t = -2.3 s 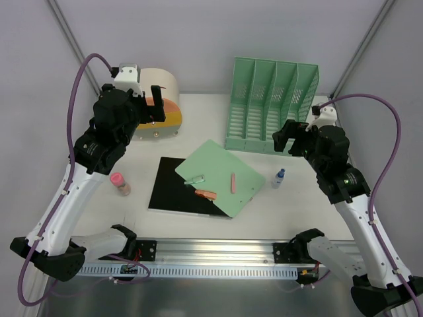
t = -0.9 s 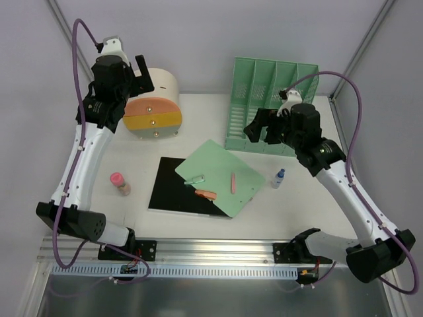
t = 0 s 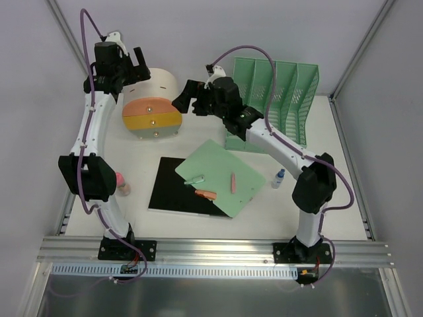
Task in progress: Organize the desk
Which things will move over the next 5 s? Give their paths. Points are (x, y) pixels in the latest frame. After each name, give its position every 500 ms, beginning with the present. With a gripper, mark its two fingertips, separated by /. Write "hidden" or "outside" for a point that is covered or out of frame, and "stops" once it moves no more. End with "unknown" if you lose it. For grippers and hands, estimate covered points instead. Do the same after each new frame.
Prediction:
robot's left gripper: (127, 77)/(149, 71) (131, 83)/(153, 79) (130, 89)/(152, 85) (129, 92)/(151, 88) (129, 94)/(151, 89) (130, 93)/(152, 89) (131, 80)/(154, 76) (134, 88)/(157, 83) stops
robot's right gripper: (173, 103)/(193, 104) (153, 107)/(171, 110) (148, 110)/(165, 114) (152, 105)/(169, 108) (162, 104)/(179, 107) (157, 113)/(175, 113) (154, 116)/(173, 115) (154, 113)/(174, 112) (148, 99)/(166, 99) (148, 108)/(163, 107) (153, 113)/(166, 113)

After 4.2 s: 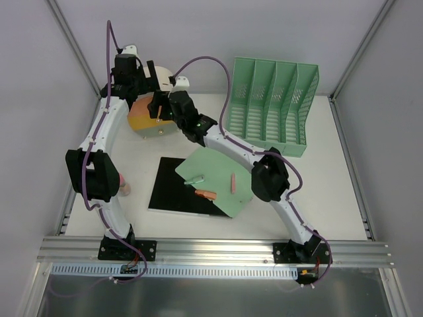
orange arched drawer: (155, 104) (155, 104) (155, 104) (155, 104) (156, 105) (156, 106) (158, 109) (160, 114) (162, 118) stops
robot's right gripper: (149, 106)/(165, 105) (151, 108)/(164, 108) (154, 112)/(167, 113) (152, 112)/(165, 112) (153, 110)/(165, 111) (155, 110)/(162, 110) (158, 114)/(163, 113) (163, 123)/(168, 122) (166, 128)/(170, 127) (166, 130)/(183, 127) (183, 127)/(204, 124)

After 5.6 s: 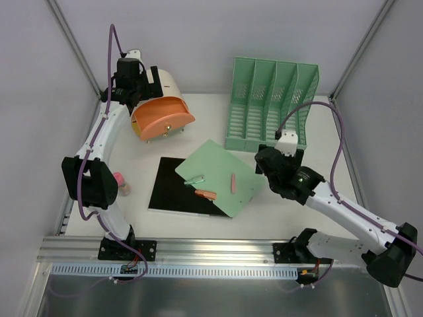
small clear bottle with blue cap: hidden hidden hidden hidden hidden hidden (188, 106) (168, 104) (162, 110) (163, 112) hidden
robot's right gripper: (265, 161)/(288, 163) (275, 174)/(298, 178) (270, 178)/(290, 181) (273, 177)/(288, 180) (276, 176)/(283, 177) (257, 136)/(265, 138) (192, 102)/(199, 104) (167, 93)/(173, 95) (161, 103)/(167, 105) (158, 108)/(168, 110) (160, 112)/(172, 112)

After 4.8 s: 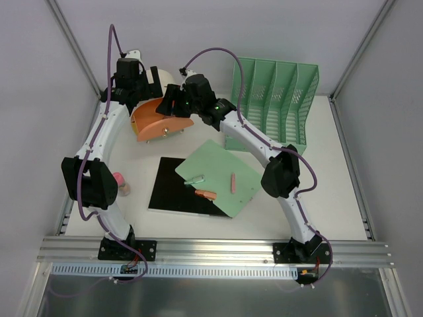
orange arched drawer: (161, 120) (161, 120) (161, 120) (161, 120) (161, 120) (161, 120) (161, 120) (161, 120) (161, 118) (160, 115) (158, 111)
robot's right gripper: (157, 111)/(169, 112) (165, 114)/(178, 113) (169, 113)/(184, 109) (172, 112)/(187, 106) (161, 116)/(176, 109) (155, 118)/(170, 112) (163, 113)/(180, 105) (167, 115)/(186, 106) (164, 145)/(180, 135) (152, 134)/(169, 125) (153, 112)/(170, 107)

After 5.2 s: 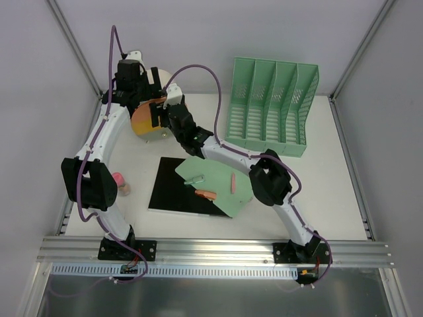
yellow drawer: (160, 122) (159, 122) (159, 122) (159, 122) (159, 122) (159, 122) (159, 121) (159, 121) (161, 124) (164, 128) (166, 132)
robot's right gripper: (152, 110)/(169, 105) (153, 113)/(170, 109) (162, 130)/(178, 126) (159, 122)/(172, 121) (158, 124)/(169, 123) (157, 124)/(167, 123) (157, 121)/(166, 121) (158, 121)/(165, 121) (162, 123)/(165, 123) (169, 132)/(173, 132) (170, 141)/(174, 141)

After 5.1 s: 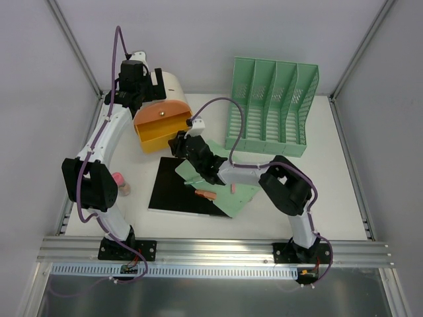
robot's right gripper: (170, 142)/(174, 141) (172, 146)/(176, 146) (172, 147)/(176, 146) (171, 149)/(175, 149) (172, 150)/(176, 150) (176, 163)/(190, 159) (208, 162)/(225, 158) (237, 182)/(250, 180) (232, 184)/(244, 183) (233, 187)/(236, 187) (220, 168)/(223, 168)

